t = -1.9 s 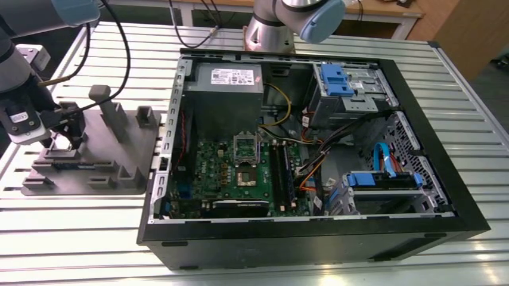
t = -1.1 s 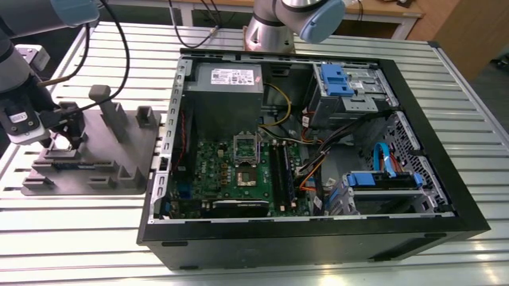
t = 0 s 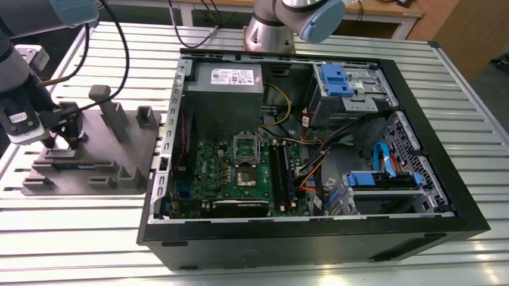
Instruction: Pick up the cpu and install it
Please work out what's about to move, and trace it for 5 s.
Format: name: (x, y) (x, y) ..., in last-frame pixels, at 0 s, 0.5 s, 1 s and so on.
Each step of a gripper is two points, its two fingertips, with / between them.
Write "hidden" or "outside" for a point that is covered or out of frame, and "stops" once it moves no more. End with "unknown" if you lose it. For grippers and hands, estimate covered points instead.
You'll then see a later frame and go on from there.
silver square cpu: (62, 142) (62, 142) (62, 142) (62, 142) (59, 139) (57, 137) (56, 135) stops
gripper: (80, 143)/(55, 142) (79, 143)/(57, 143) (79, 143)/(57, 143) (78, 143)/(58, 143) (76, 141)/(56, 141) (73, 138)/(53, 137) stops

